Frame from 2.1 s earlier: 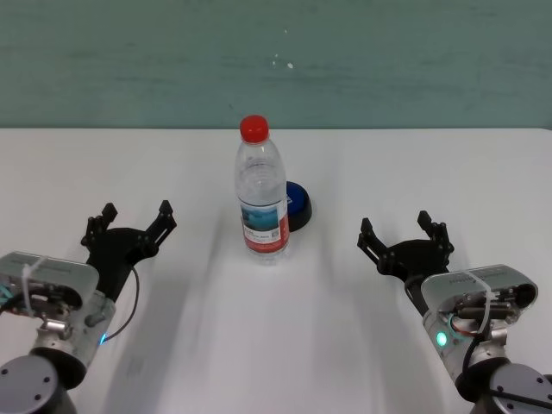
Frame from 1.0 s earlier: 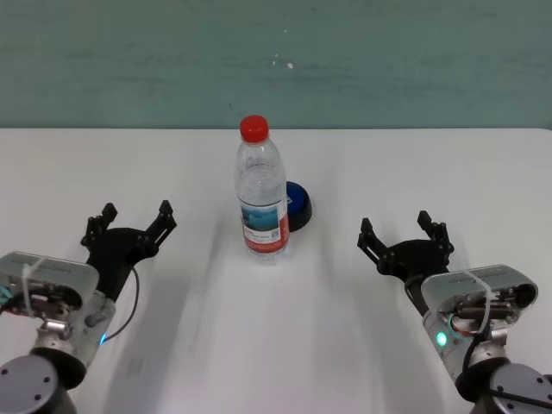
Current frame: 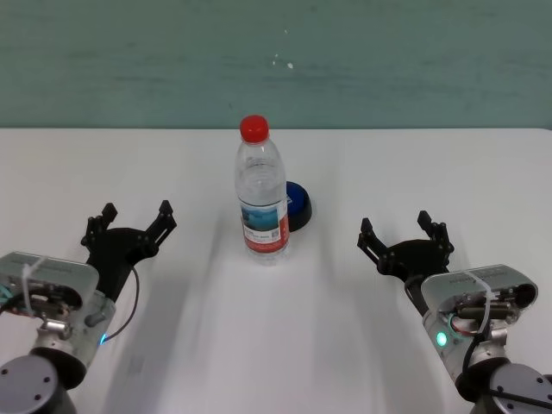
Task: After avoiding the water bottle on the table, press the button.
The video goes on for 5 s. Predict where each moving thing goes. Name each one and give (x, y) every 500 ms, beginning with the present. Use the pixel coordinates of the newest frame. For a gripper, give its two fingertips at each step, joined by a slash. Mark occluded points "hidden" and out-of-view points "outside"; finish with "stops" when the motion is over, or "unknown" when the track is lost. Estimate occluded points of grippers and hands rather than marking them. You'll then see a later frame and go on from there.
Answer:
robot's left gripper: (98, 196)/(154, 203) (98, 200)/(155, 208) (99, 212)/(156, 223) (101, 223)/(158, 237) (113, 227)/(170, 245) (129, 226)/(185, 246) (143, 220)/(197, 240) (155, 218)/(208, 240) (162, 219)/(215, 241) (168, 216)/(220, 239) (172, 213)/(225, 236)

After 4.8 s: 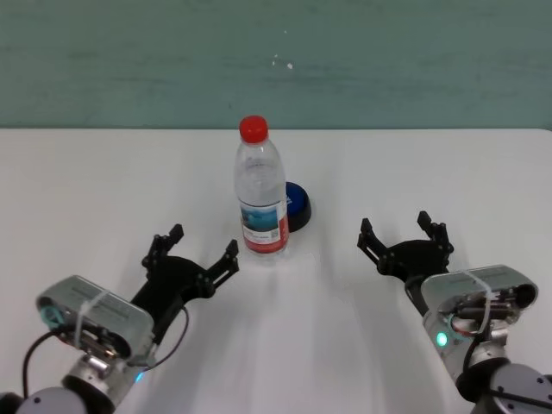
robot's left gripper: (170, 214)/(223, 237) (174, 211)/(227, 235) (176, 210)/(228, 234) (176, 210)/(228, 233) (177, 207)/(230, 230) (181, 204)/(233, 228) (182, 203)/(235, 227) (178, 204)/(231, 228) (159, 207)/(212, 230) (134, 205)/(189, 226) (121, 197)/(177, 217)

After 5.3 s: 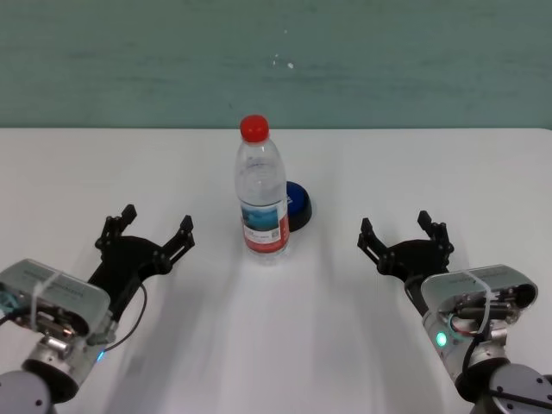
robot's left gripper: (121, 196)/(176, 215) (122, 194)/(177, 214) (120, 188)/(175, 207) (121, 176)/(175, 196) (124, 166)/(176, 187) (125, 157)/(177, 177) (127, 146)/(178, 167) (132, 137)/(181, 157) (141, 132)/(189, 153) (146, 130)/(194, 151) (154, 129)/(202, 150)

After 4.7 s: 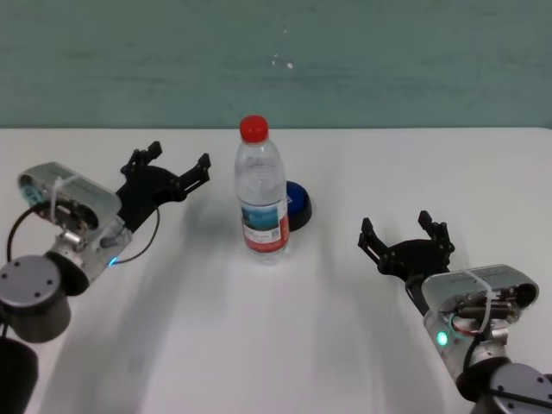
robot's left gripper: (149, 129)/(197, 151) (158, 128)/(205, 150) (164, 125)/(212, 148) (168, 127)/(215, 150) (170, 130)/(216, 152) (170, 131)/(215, 153) (175, 131)/(220, 153) (178, 129)/(223, 152) (176, 128)/(221, 151) (165, 127)/(210, 147) (142, 125)/(188, 143)

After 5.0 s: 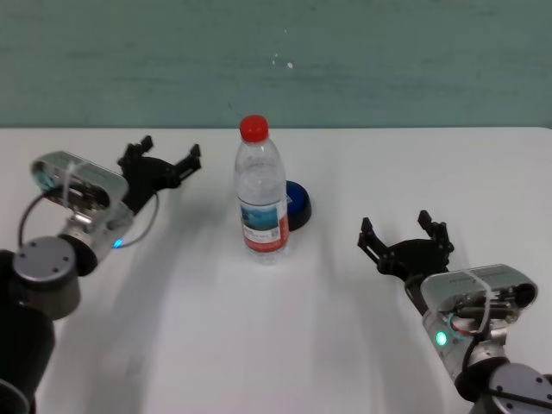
robot's left gripper: (142, 125)/(188, 143) (126, 128)/(174, 145) (110, 135)/(159, 150) (93, 146)/(144, 160) (84, 158)/(137, 171) (84, 168)/(138, 182) (90, 185)/(144, 198) (104, 196)/(159, 210) (116, 203)/(171, 217) stops

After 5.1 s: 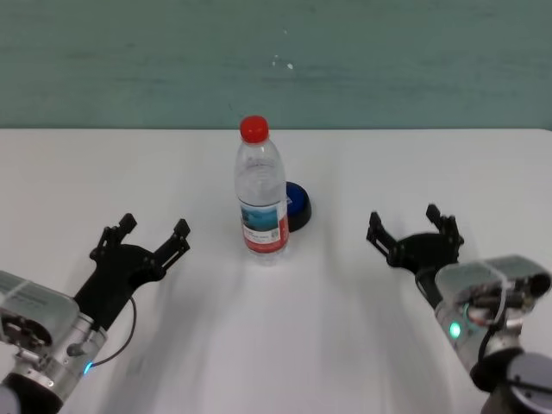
robot's right gripper: (369, 210)/(423, 203) (375, 197)/(426, 190) (371, 179)/(420, 172) (358, 164)/(405, 155) (338, 156)/(383, 146) (320, 153)/(364, 141) (308, 155)/(350, 142) (295, 157)/(336, 144) (286, 166)/(325, 154) (283, 176)/(321, 164) (285, 168)/(325, 156)

